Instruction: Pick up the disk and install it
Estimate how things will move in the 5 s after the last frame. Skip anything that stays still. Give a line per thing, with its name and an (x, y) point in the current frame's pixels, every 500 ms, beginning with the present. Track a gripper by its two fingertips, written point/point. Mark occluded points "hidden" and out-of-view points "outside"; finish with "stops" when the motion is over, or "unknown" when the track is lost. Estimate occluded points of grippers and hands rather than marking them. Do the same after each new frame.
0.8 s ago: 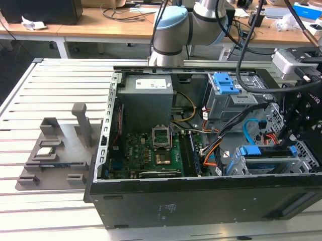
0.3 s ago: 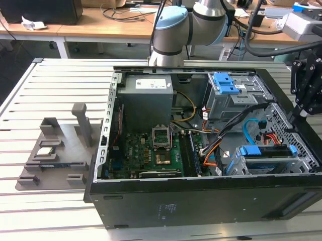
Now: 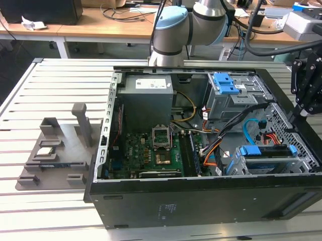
black robot gripper: (293, 124)/(289, 118) (293, 124)/(289, 118) (293, 124)/(289, 118) (288, 123)/(283, 117) (278, 122)/(274, 117) (268, 121)/(265, 116) (263, 123)/(260, 117) (261, 128)/(258, 119) stops

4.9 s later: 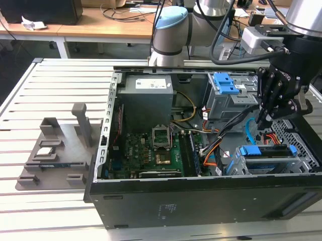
blue SATA cable: (251, 129) (251, 129) (252, 130) (254, 131) (256, 132) (257, 133) (258, 133) stops
black robot gripper: (261, 128)/(258, 122) (261, 128)/(258, 122) (262, 132)/(259, 125) (265, 137)/(261, 130) (268, 142)/(264, 135) (270, 145)/(266, 138) (271, 147)/(267, 140) (270, 149)/(267, 142) (270, 149)/(267, 142) (272, 146)/(268, 139) (274, 143)/(270, 135)

